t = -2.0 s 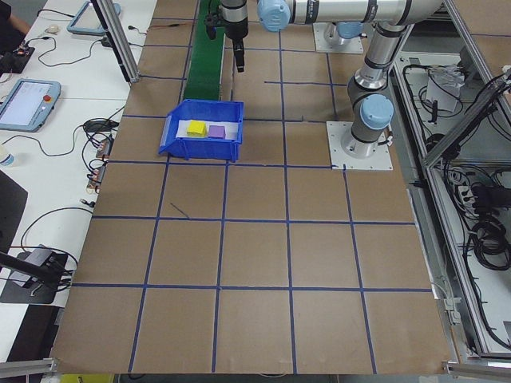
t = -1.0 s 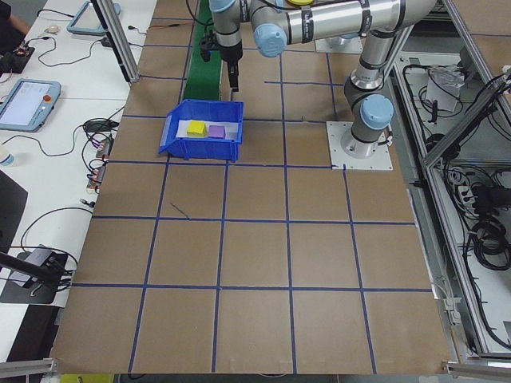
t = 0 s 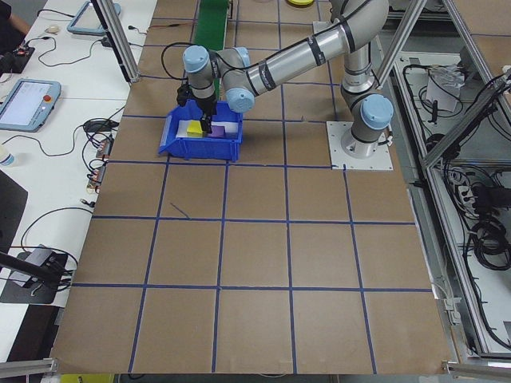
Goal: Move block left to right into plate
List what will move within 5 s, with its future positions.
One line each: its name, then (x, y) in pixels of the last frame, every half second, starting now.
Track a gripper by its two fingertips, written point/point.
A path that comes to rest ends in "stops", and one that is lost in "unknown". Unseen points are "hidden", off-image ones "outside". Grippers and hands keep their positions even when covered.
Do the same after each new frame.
purple block: (216, 132) (216, 132) (216, 132) (213, 119) (209, 100) (204, 81) (200, 76) (197, 78) hidden hidden hidden
robot's left gripper: (209, 131)/(214, 114) (211, 136)/(215, 120) (218, 138)/(220, 126) (217, 135)/(219, 129) (211, 107)/(213, 101) (209, 80)/(210, 74) (200, 79)/(201, 69) (199, 86)/(202, 68) (193, 85)/(196, 68) (184, 110)/(190, 93) (186, 125)/(193, 108)

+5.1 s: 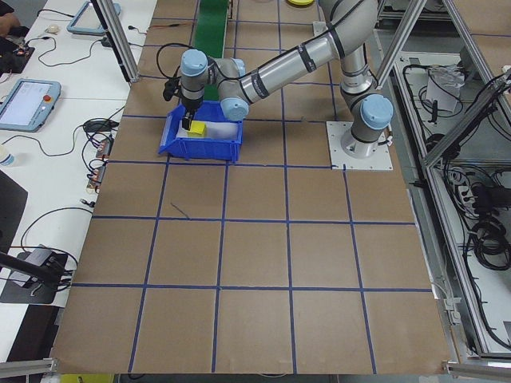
purple block: hidden hidden (200, 57) hidden hidden hidden hidden hidden (205, 29) (206, 25) (206, 21)
yellow block: (196, 129) (196, 129) (197, 120) (199, 89) (202, 76) (207, 74) (208, 71) (208, 67) (208, 64) (209, 60) (210, 55)
robot's left gripper: (187, 127)/(194, 110) (191, 134)/(197, 118) (194, 132)/(197, 124) (195, 98)/(197, 90) (204, 70)/(205, 63) (206, 78)/(209, 62) (205, 79)/(209, 63) (209, 73)/(212, 55) (239, 74)/(239, 57) (243, 77)/(243, 60) (244, 78)/(244, 62)
robot's right gripper: outside outside (213, 4)/outside (209, 7)/(211, 2) (208, 10)/(210, 6) stops

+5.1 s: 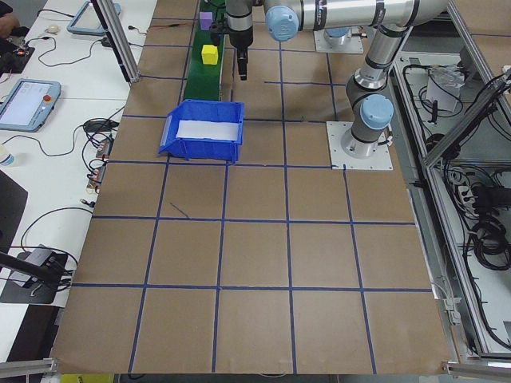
yellow block: (210, 54) (211, 50) (211, 46) (212, 42) (212, 38) (213, 34) (213, 30) (214, 26) (214, 23) (215, 20) (215, 16)
robot's right gripper: (207, 9)/(209, 7) (209, 12)/(211, 9) (210, 14)/(211, 10) (210, 12)/(211, 10) outside outside outside outside outside outside outside

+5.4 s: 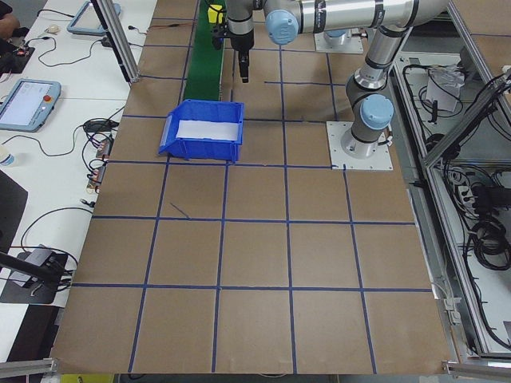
robot's right gripper: (212, 3)/outside (211, 9)/(215, 4) (210, 10)/(215, 5) (214, 12)/(215, 10) outside outside outside outside outside outside outside

